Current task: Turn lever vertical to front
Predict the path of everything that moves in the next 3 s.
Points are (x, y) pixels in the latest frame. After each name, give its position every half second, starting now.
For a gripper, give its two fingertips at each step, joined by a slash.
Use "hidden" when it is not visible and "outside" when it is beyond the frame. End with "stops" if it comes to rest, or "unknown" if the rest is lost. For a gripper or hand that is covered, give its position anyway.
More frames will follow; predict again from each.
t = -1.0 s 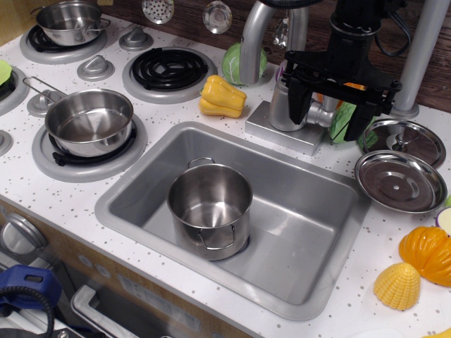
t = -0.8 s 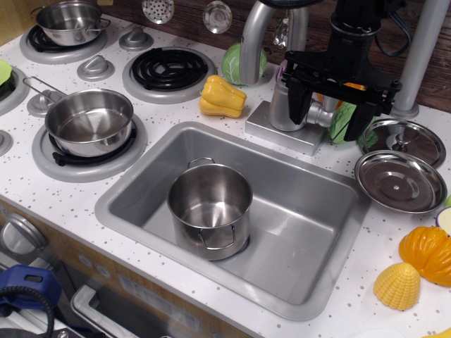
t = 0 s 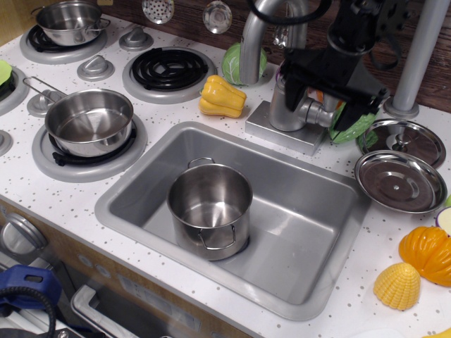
silver faucet lever: (329, 96) (329, 96) (329, 96) (326, 102) (321, 111) (319, 123) (317, 134)
black robot gripper: (291, 111)/(338, 130) (304, 97)/(343, 113) (315, 95)/(340, 105) (310, 108)/(336, 116) (303, 127)/(330, 133) (308, 138)/(343, 148) (313, 149)/(357, 163)

